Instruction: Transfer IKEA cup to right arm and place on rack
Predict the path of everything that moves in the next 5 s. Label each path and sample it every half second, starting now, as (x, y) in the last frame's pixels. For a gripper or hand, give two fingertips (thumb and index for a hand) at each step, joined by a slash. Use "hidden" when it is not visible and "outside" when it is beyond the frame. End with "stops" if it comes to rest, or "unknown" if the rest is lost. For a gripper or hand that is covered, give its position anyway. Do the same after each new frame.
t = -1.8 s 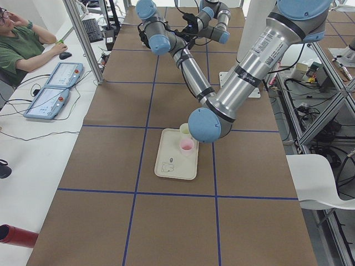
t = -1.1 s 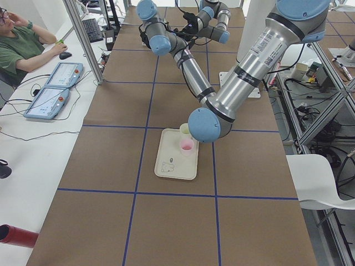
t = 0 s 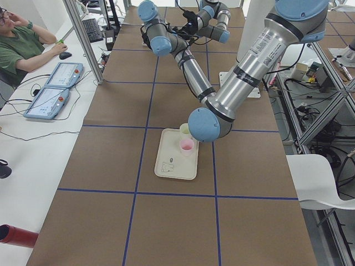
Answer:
light blue cup: hidden hidden hidden hidden hidden hidden (151, 38) (147, 29) (141, 18) (140, 14) (140, 11)
robot's left gripper: (174, 44)/(174, 44) (174, 44)/(174, 44) (175, 45)/(174, 42) (177, 47)/(170, 35) (172, 50)/(165, 36) (162, 70)/(158, 55) (156, 94)/(156, 79) (150, 111)/(153, 96) (152, 115)/(156, 100) stops
robot's right gripper: (178, 50)/(167, 42) (176, 48)/(166, 41) (175, 48)/(167, 42) (176, 50)/(168, 44) (173, 51)/(166, 44) (166, 52)/(160, 45) (159, 47)/(152, 41) (152, 35)/(145, 29) (145, 19)/(137, 14) (140, 9)/(132, 7) (141, 4)/(134, 4)

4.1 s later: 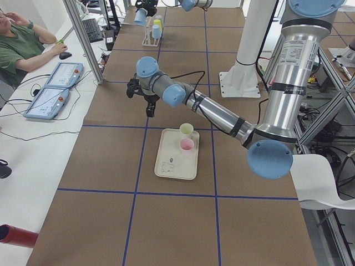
light blue cup: (140, 17) (140, 14) (140, 10) (140, 9) (140, 10) (141, 12) (141, 12) (142, 13) (142, 14) (143, 15) (144, 16)
robot's right gripper: (144, 17)/(136, 13) (140, 7)/(132, 6) (141, 4)/(134, 4) (141, 6)/(135, 8) (142, 8)/(136, 10) (141, 9)/(135, 11) (142, 9)/(135, 10) (142, 8)/(135, 9) (143, 8)/(136, 9) stops

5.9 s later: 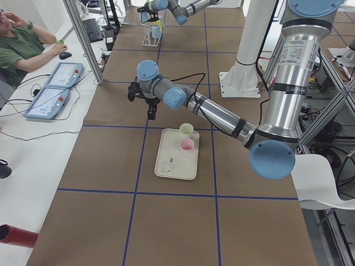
hand on the left: (11, 22)/(4, 14) (11, 22)/(4, 14) (11, 22)/(4, 14) (11, 22)/(3, 14) (11, 22)/(4, 15) (12, 23)/(4, 17) (12, 24)/(5, 18) (12, 25)/(5, 20) (13, 26)/(5, 21) (14, 25)/(7, 21) (16, 23)/(10, 20)
robot's left gripper: (154, 118)/(157, 103) (154, 118)/(157, 103) (154, 118)/(157, 103) (154, 118)/(157, 103) (154, 118)/(157, 103) (153, 118)/(157, 103) (151, 127)/(157, 113) (151, 138)/(159, 125) (161, 148)/(168, 134) (174, 155)/(180, 142) (179, 158)/(183, 144)
robot's right gripper: (144, 11)/(138, 12) (145, 12)/(139, 13) (145, 12)/(139, 13) (145, 12)/(138, 13) (146, 12)/(137, 14) (146, 13)/(137, 13) (150, 22)/(140, 16) (153, 27)/(146, 18) (159, 35)/(153, 27) (167, 37)/(161, 31) (168, 37)/(162, 31)

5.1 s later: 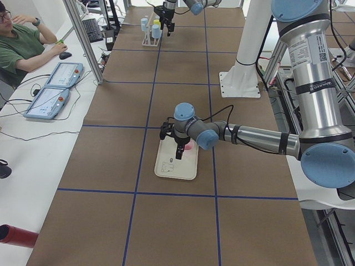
pink cup: (187, 147) (187, 147) (182, 145) (177, 142) (171, 140) (161, 115) (151, 87) hidden hidden hidden hidden
hand on the left: (16, 23)/(11, 20) (19, 13)/(14, 9) (20, 10)/(15, 6) (22, 8)/(16, 4) (23, 6)/(17, 2) (24, 6)/(17, 1) (24, 6)/(17, 2) (25, 8)/(19, 3) stops
robot's left gripper: (180, 158)/(183, 144) (183, 158)/(186, 146) (185, 153)/(186, 149) (185, 149)/(185, 149) (173, 147)/(173, 147) (158, 122)/(158, 121) (155, 91)/(155, 90) (159, 70)/(158, 69) (163, 61)/(163, 61) (165, 55)/(164, 55) (168, 54)/(167, 54)
robot's right gripper: (168, 37)/(162, 31) (169, 38)/(163, 32) (169, 38)/(163, 32) (170, 39)/(163, 33) (170, 39)/(163, 33) (167, 42)/(160, 36) (165, 49)/(156, 44) (169, 53)/(159, 48) (170, 55)/(159, 49) (173, 58)/(162, 52) (175, 57)/(163, 51)

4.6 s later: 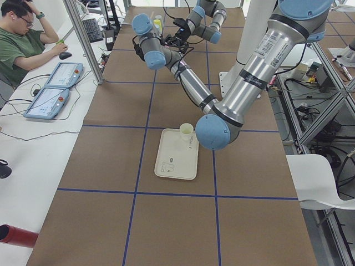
pink cup: hidden hidden hidden hidden hidden hidden hidden hidden (142, 32) (139, 22) (138, 17)
robot's left gripper: (165, 55)/(165, 54) (169, 54)/(168, 54) (170, 53)/(170, 53) (170, 53)/(170, 53) (171, 53)/(169, 50) (172, 55)/(165, 43) (167, 58)/(159, 44) (160, 80)/(156, 65) (156, 100)/(158, 84) (156, 109)/(159, 94) (157, 112)/(160, 97)
robot's right gripper: (174, 58)/(163, 52) (174, 57)/(163, 50) (175, 57)/(163, 50) (175, 58)/(164, 52) (174, 59)/(165, 53) (173, 59)/(165, 53) (168, 58)/(160, 52) (157, 51)/(150, 45) (149, 39)/(141, 33) (145, 25)/(137, 21) (141, 11)/(134, 10)

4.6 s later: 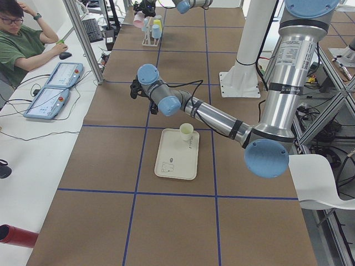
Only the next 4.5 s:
pink cup: (139, 19) (138, 16) (138, 13) (138, 16) (139, 19) (140, 22) (142, 24) (143, 27) stops
robot's left gripper: (156, 110)/(159, 95) (158, 113)/(160, 97) (158, 114)/(161, 98) (159, 114)/(161, 98) (159, 114)/(162, 98) (159, 114)/(162, 98) (159, 114)/(162, 98) (159, 114)/(162, 98) (159, 115)/(162, 99) (160, 117)/(163, 102)
robot's right gripper: (144, 22)/(136, 18) (141, 9)/(133, 9) (140, 6)/(133, 7) (140, 11)/(133, 13) (141, 13)/(135, 15) (142, 14)/(136, 16) (143, 15)/(137, 17) (145, 15)/(137, 19) (144, 15)/(136, 18) (146, 19)/(136, 17)

